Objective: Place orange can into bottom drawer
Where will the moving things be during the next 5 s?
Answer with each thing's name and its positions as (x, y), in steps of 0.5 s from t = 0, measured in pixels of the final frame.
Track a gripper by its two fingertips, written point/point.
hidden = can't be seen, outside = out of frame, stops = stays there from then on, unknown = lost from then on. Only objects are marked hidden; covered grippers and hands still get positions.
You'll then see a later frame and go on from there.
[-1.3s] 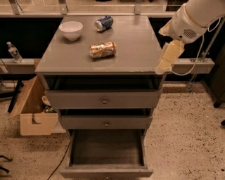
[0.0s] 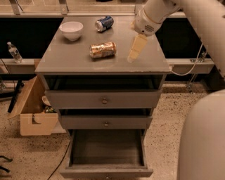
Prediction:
orange can: (103, 50) (103, 50) (103, 50) (102, 51) (102, 52) (105, 51) (116, 50) (127, 61) (131, 70) (130, 77) (125, 90)
robot gripper: (130, 61)/(131, 27) (117, 59)/(116, 28) (109, 59)/(107, 33) (102, 59)/(101, 40) (100, 59)/(99, 45) (103, 58)/(102, 44) (114, 57)/(112, 43) (124, 68)/(123, 53) (128, 76)/(127, 61) (127, 83)/(127, 68) (120, 96)/(121, 82)

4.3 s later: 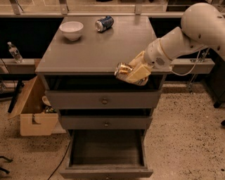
orange can: (131, 74) (127, 84) (120, 100) (112, 117) (114, 121) (118, 129) (122, 138) (121, 143) (122, 144) (127, 147) (128, 149)
robot gripper: (128, 81)/(128, 66) (123, 91)/(123, 76) (115, 106)/(117, 94) (106, 122)/(111, 110) (107, 125)/(111, 114) (112, 133)/(116, 123) (117, 142)/(120, 132) (117, 146)/(120, 137) (118, 147)/(121, 138) (122, 150)/(125, 141) (124, 152)/(127, 144)

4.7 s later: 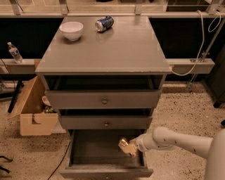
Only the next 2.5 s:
robot gripper: (124, 150)/(127, 142) (124, 152)/(127, 144) (123, 153)/(126, 146) (122, 153)/(126, 146) (121, 154)/(125, 144) (119, 155)/(124, 143)

